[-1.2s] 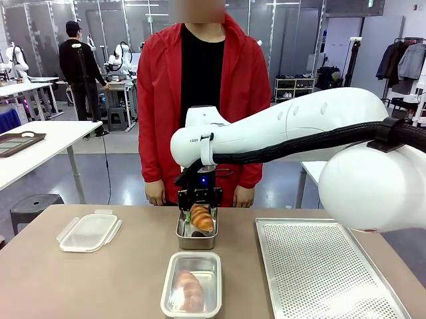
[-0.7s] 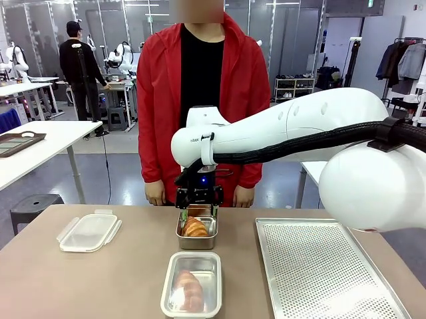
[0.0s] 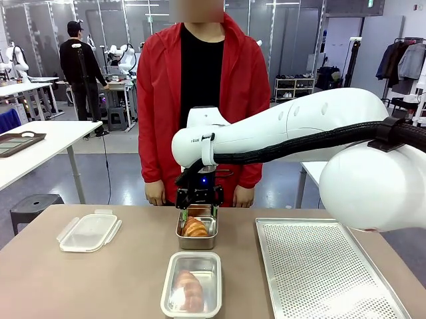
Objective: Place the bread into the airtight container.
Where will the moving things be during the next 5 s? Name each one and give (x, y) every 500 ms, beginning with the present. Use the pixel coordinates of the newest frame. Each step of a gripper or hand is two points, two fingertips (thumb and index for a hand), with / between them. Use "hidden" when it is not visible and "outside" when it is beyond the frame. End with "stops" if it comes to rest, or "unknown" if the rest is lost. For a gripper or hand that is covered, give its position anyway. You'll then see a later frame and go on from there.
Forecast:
clear plastic lid: (89, 232) (89, 232) (89, 232) (89, 232) (89, 232) (89, 232) (107, 225) (152, 208) (196, 191) (197, 204) (197, 217)
hand on the left: (164, 202)/(160, 207) (164, 202)/(160, 207) (164, 202)/(160, 207) (164, 202)/(160, 207) (158, 199)/(154, 204) (148, 195)/(144, 200) (147, 190)/(144, 196) (160, 183)/(157, 192) (173, 177)/(171, 188) (176, 194)/(173, 203) (180, 211)/(175, 218)
hand on the right: (234, 205)/(238, 209) (234, 205)/(238, 209) (234, 205)/(238, 209) (234, 205)/(238, 209) (228, 202)/(231, 208) (219, 198)/(220, 205) (213, 196)/(214, 203) (214, 195)/(217, 205) (215, 194)/(220, 206) (215, 202)/(220, 215) (215, 210)/(219, 224)
robot's right gripper: (212, 216)/(186, 219) (212, 216)/(186, 219) (212, 216)/(186, 219) (212, 216)/(186, 218) (224, 192)/(196, 192) (260, 153)/(228, 146) (326, 122)/(286, 114) (409, 115)/(367, 115) (419, 128)/(376, 127) (421, 123)/(378, 122) (421, 123)/(378, 122)

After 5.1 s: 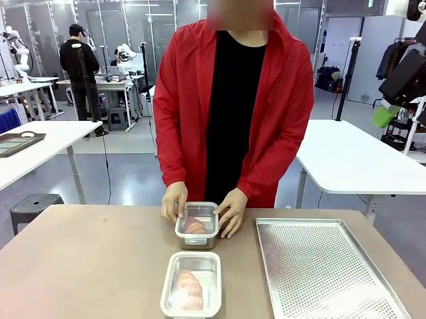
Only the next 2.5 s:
hand on the left: (180, 214)/(175, 221) (187, 223)/(181, 231) (191, 226)/(190, 234) (184, 212)/(182, 219) (180, 208)/(178, 215) (177, 204)/(174, 210)
hand on the right: (215, 212)/(219, 226) (206, 208)/(210, 220) (194, 196)/(194, 206) (197, 189)/(198, 200) (209, 196)/(212, 204) (221, 204)/(226, 209)

